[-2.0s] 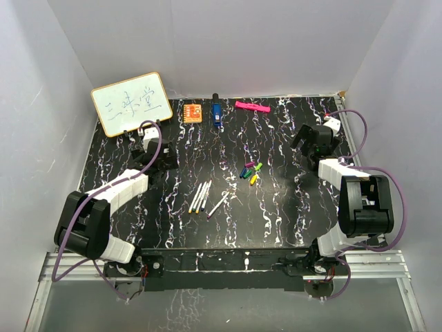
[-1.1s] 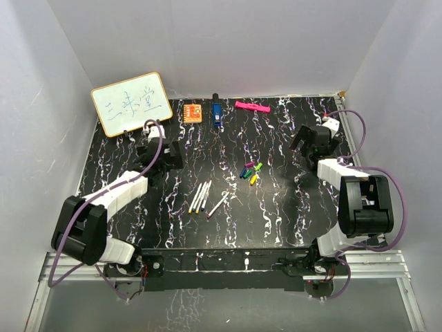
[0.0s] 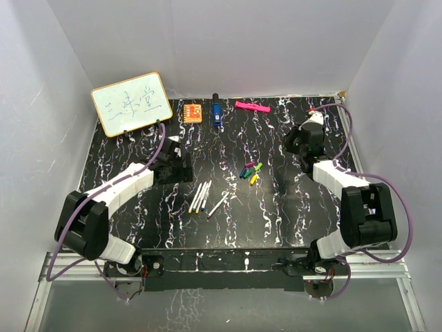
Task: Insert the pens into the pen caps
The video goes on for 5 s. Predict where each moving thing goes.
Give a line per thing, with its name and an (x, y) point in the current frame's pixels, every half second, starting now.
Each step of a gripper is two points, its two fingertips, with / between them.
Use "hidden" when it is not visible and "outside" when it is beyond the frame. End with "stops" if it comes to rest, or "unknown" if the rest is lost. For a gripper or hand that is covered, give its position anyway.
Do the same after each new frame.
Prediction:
robot's left gripper: (176, 181)/(193, 179) (186, 193)/(193, 193) (187, 193)/(195, 193) (191, 194)/(194, 194) (192, 193)/(192, 193) stops
robot's right gripper: (283, 138)/(284, 139) (276, 142)/(282, 144) (275, 142)/(280, 143) (275, 142)/(281, 143) (267, 150)/(272, 151) (259, 172)/(265, 172) (255, 178)/(261, 178) stops

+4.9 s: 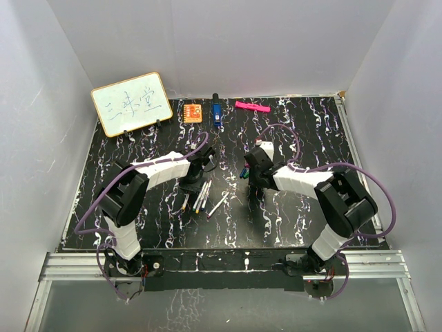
white pen with yellow end: (189, 195) (189, 195) (188, 194) (187, 191) (194, 173) (214, 169) (233, 163) (242, 164) stops
yellow pen cap: hidden hidden hidden hidden (278, 129) (265, 128) (252, 133) (245, 136) stops
robot's left gripper: (190, 194)/(190, 194) (190, 194)/(190, 194) (190, 193)/(190, 193) (187, 192)/(187, 192) (196, 166)/(196, 166) (217, 166)/(217, 167) (235, 163)/(235, 163) (243, 162)/(243, 162) stops
robot's right gripper: (254, 180)/(260, 181) (254, 178)/(259, 178) (256, 179)/(256, 179) (258, 171)/(258, 171) (273, 133)/(273, 134) (265, 127)/(265, 127) (252, 132)/(252, 131) (246, 135)/(246, 135) stops

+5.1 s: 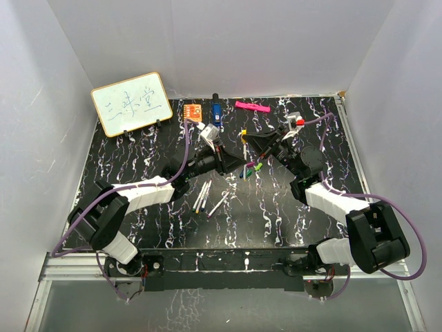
white pen with yellow end: (244, 163) (244, 162) (244, 161) (243, 160) (239, 158) (236, 158) (233, 159) (229, 161) (204, 153) (193, 151) (189, 153)
yellow pen cap: (244, 136) (244, 137) (242, 140) (240, 141) (236, 140) (233, 139) (231, 141) (227, 144) (200, 137) (193, 136) (191, 139)
robot's left gripper: (245, 161)/(245, 161) (245, 160)/(245, 160) (244, 158)/(244, 158) (243, 156)/(243, 156) (238, 153)/(238, 153) (235, 152)/(235, 152) (233, 154)/(233, 154) (229, 158)/(229, 158) (206, 151)/(206, 151) (193, 148)/(193, 148) (189, 152)/(189, 152)
robot's right gripper: (245, 134)/(245, 134) (244, 135)/(245, 135) (243, 138)/(244, 138) (240, 141)/(240, 140) (236, 140)/(236, 139) (233, 139)/(233, 139) (231, 141)/(231, 141) (227, 144)/(233, 141) (231, 127)/(251, 123) (232, 140)/(253, 139) (231, 142)/(252, 140)

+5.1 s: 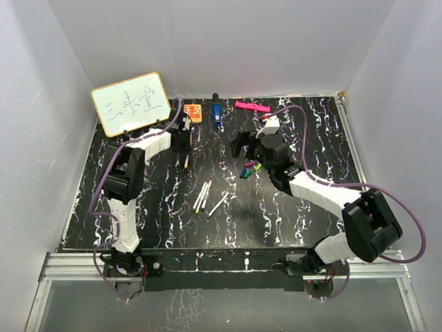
robot's left gripper: (189, 153)/(189, 153) (187, 152)/(193, 152) (180, 153)/(187, 152) (193, 182)/(200, 183) (193, 188)/(200, 189) (195, 195)/(201, 196) (195, 196)/(201, 198) (195, 197)/(199, 198) stops
robot's right gripper: (231, 142)/(252, 141) (233, 140)/(254, 140) (243, 136)/(263, 138) (256, 144)/(258, 144) (258, 146)/(261, 147) (258, 146)/(261, 147) (257, 146)/(260, 147) (258, 147)/(258, 147) (253, 146)/(255, 146) (255, 144)/(260, 146) (260, 153)/(263, 154)

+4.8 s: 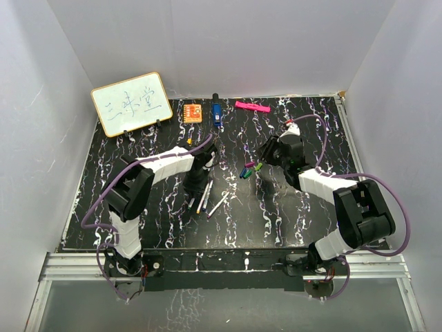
white pen with green end: (195, 195) (195, 195) (197, 181) (195, 174) stops
robot's left gripper: (195, 198)/(196, 198) (195, 197)/(196, 197) (196, 181)/(197, 182) (195, 177)/(196, 177) stops
robot's right gripper: (258, 150)/(261, 151) (258, 158)/(261, 158) (253, 160)/(258, 162) (250, 164)/(255, 165) (251, 168)/(256, 170) (249, 171)/(254, 172) (247, 172)/(254, 175) (245, 175)/(251, 177) (241, 177)/(248, 178) (245, 174)/(252, 177) (247, 174)/(251, 175)

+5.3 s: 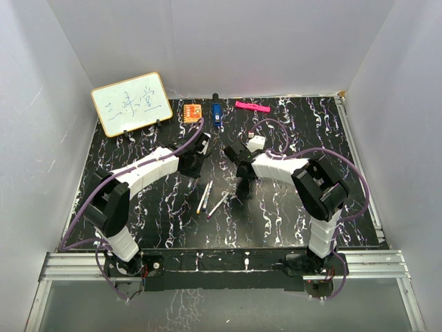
white pen with green end: (195, 174) (198, 173) (203, 171) (215, 168) (234, 165) (238, 165) stops
dark green pen cap: hidden hidden hidden hidden (245, 131) (243, 136) (242, 136) (241, 136) stops
robot's left gripper: (194, 175)/(194, 175) (194, 175)/(195, 175) (199, 173)/(200, 173) (217, 167)/(218, 167) (234, 168)/(235, 168) (240, 168)/(240, 168) (241, 169)/(242, 169) (241, 167)/(241, 168) stops
robot's right gripper: (247, 175)/(249, 175) (246, 176)/(247, 176) (249, 158)/(250, 159) (259, 136)/(260, 136) (247, 130)/(247, 130) (244, 134)/(244, 134) (241, 134)/(241, 134) (242, 133)/(243, 133) (241, 134)/(242, 134) (240, 135)/(241, 135) (238, 139)/(239, 139)

